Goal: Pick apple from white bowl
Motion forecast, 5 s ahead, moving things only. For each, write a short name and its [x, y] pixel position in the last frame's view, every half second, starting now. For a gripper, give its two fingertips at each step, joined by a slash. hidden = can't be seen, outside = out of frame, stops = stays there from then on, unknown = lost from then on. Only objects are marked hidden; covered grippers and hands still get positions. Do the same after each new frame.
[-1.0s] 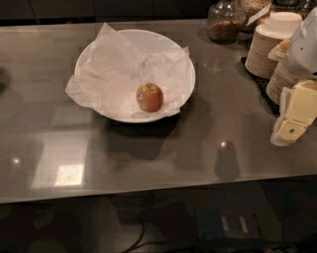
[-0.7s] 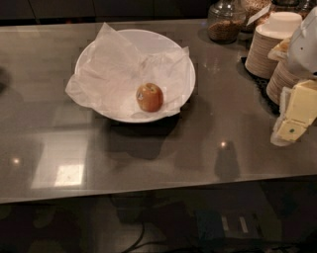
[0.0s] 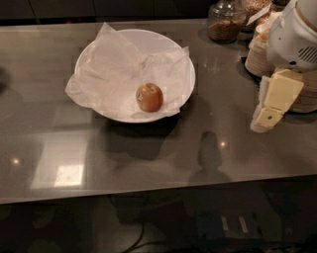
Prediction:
robot gripper with cream fingers: [258, 129]/[250, 46] [238, 116]/[230, 41] [225, 111]/[217, 41] [208, 106]/[200, 40] [184, 102]/[172, 39] [166, 101]/[151, 43] [155, 103]/[141, 53] [152, 99]/[141, 61] [155, 102]/[144, 64] [156, 104]/[149, 68] [158, 107]/[152, 72]

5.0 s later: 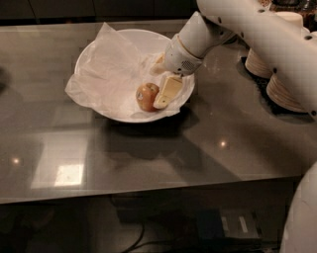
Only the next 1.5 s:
red apple: [150, 97] [148, 95] [146, 94] [150, 89]
robot gripper with cream fingers: [158, 107]/[152, 72] [149, 106]/[144, 81] [148, 107]/[142, 82] [151, 103]/[146, 78]

